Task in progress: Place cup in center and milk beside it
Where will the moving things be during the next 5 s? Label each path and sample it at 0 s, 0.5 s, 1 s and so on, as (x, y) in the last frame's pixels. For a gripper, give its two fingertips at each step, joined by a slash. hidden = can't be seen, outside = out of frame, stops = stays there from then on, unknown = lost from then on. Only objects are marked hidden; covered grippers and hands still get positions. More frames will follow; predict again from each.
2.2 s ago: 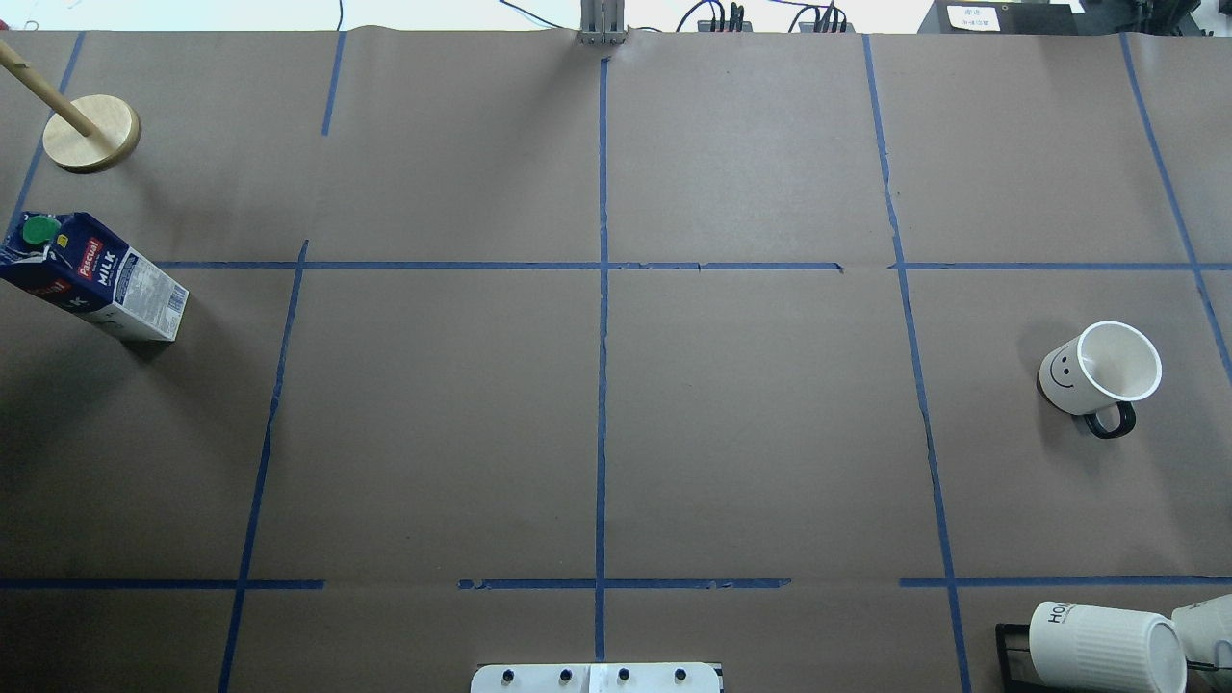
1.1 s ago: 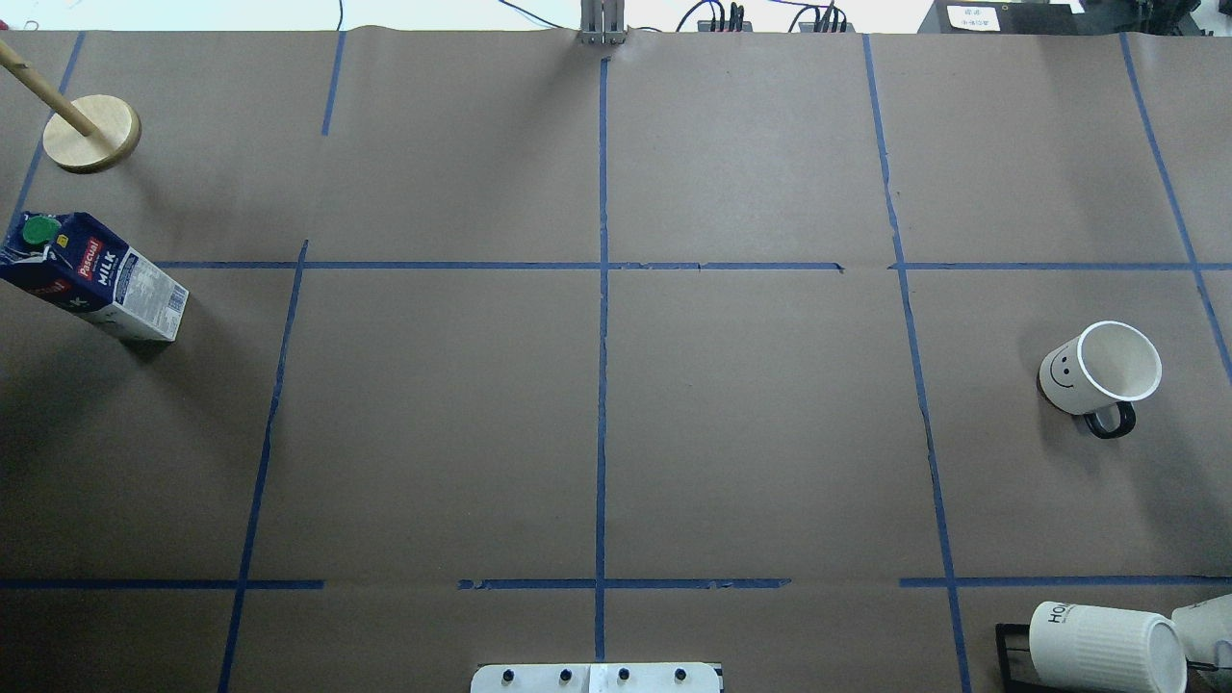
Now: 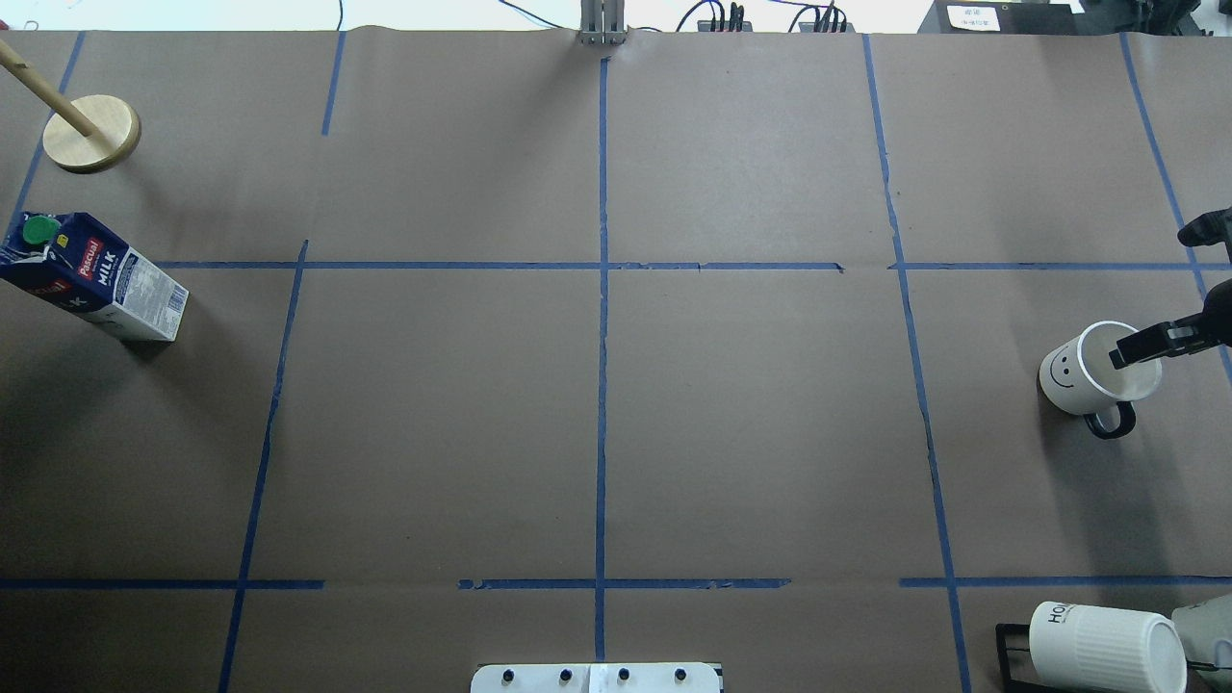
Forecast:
white mug with black handle: (1099, 373) (1099, 373) (1099, 373) (1081, 367) (907, 318) (766, 279) (714, 290) (658, 301) (626, 308) stops
robot's right gripper: (1116, 360)/(1184, 345) (1114, 375)/(1173, 361) (1113, 371)/(1143, 365) (1103, 360)/(1107, 359) (977, 298)/(981, 298) (763, 287)/(767, 287) (693, 316)/(697, 317) (660, 317)/(664, 317) (648, 308)/(690, 315) (729, 250)/(811, 252) (969, 205)/(1053, 186)

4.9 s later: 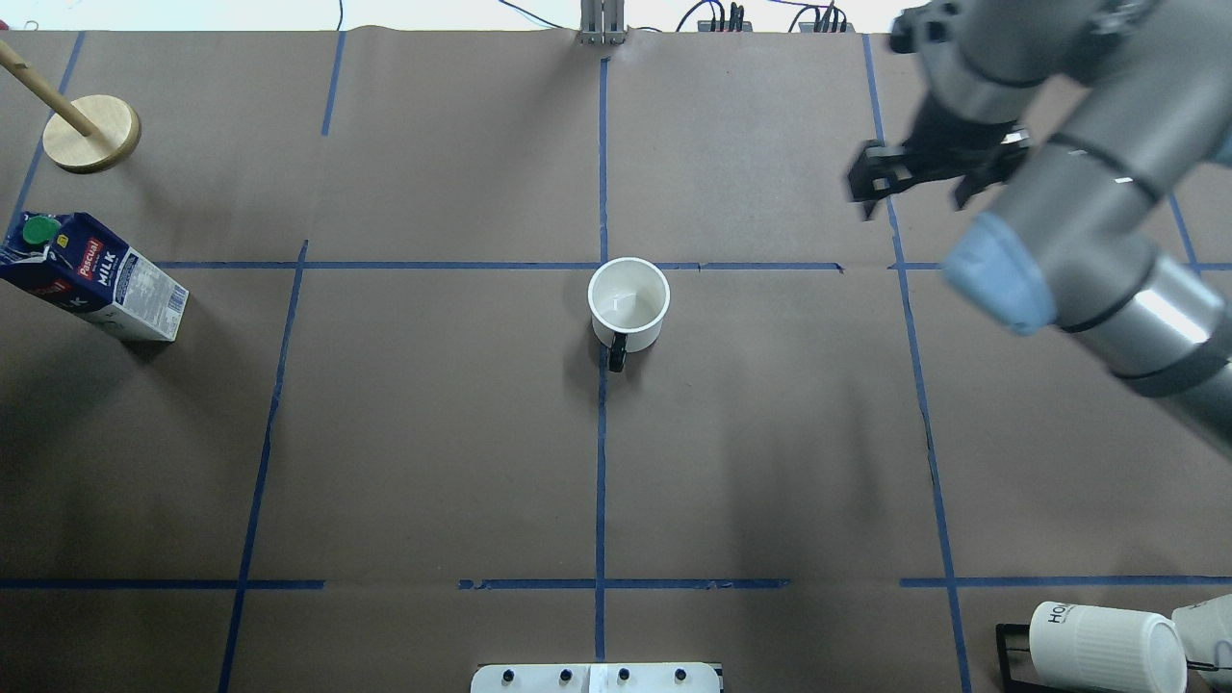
blue and white milk carton: (96, 275) (96, 275) (96, 275) (96, 275) (96, 275) (95, 276) (91, 277) (200, 272) (335, 265) (469, 258) (531, 266)
robot's left gripper: outside outside outside outside/(32, 224) (11, 249)/(85, 253) (29, 265)/(100, 271) (56, 262)/(105, 267) (103, 225)/(134, 227) (241, 197)/(273, 194) (440, 226)/(474, 223) (531, 240)/(566, 238)
robot's right gripper: (923, 209)/(1007, 194) (1217, 228)/outside outside outside outside outside stops

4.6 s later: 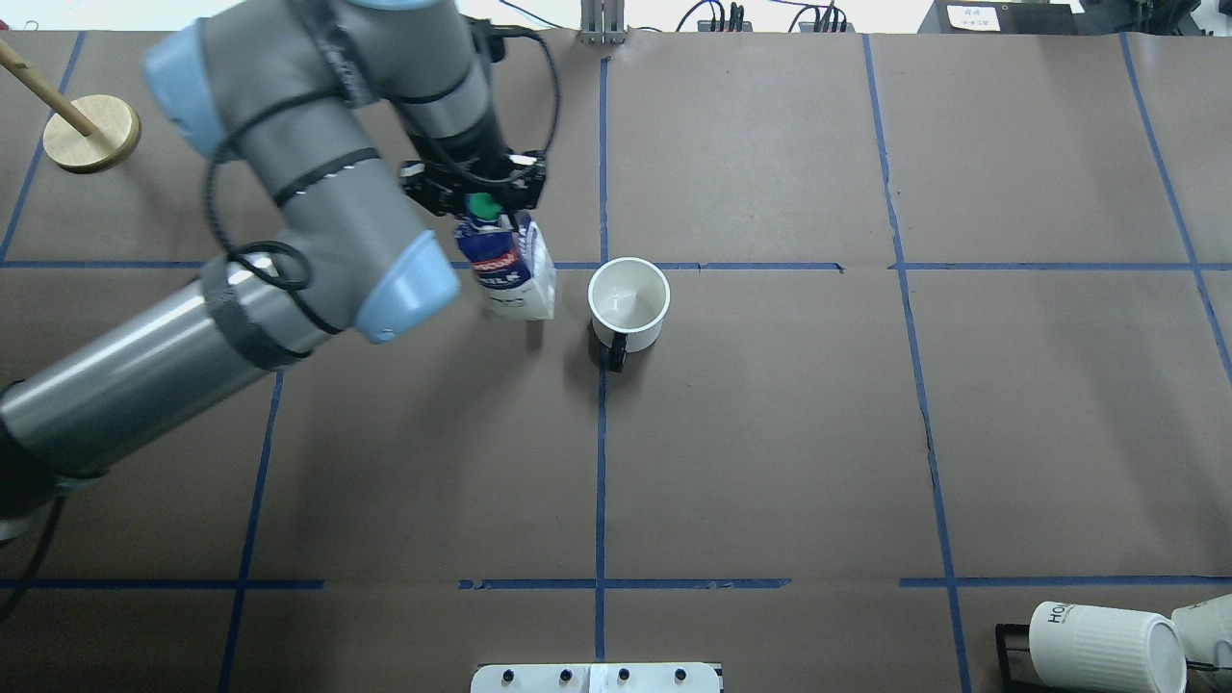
blue and white milk carton: (506, 256) (541, 270) (554, 275) stops
robot's left gripper: (481, 229)/(515, 226) (535, 246)/(569, 243) (525, 257)/(580, 254) (481, 216)/(564, 215) (265, 167)/(348, 179) outside/(49, 192) outside outside stops

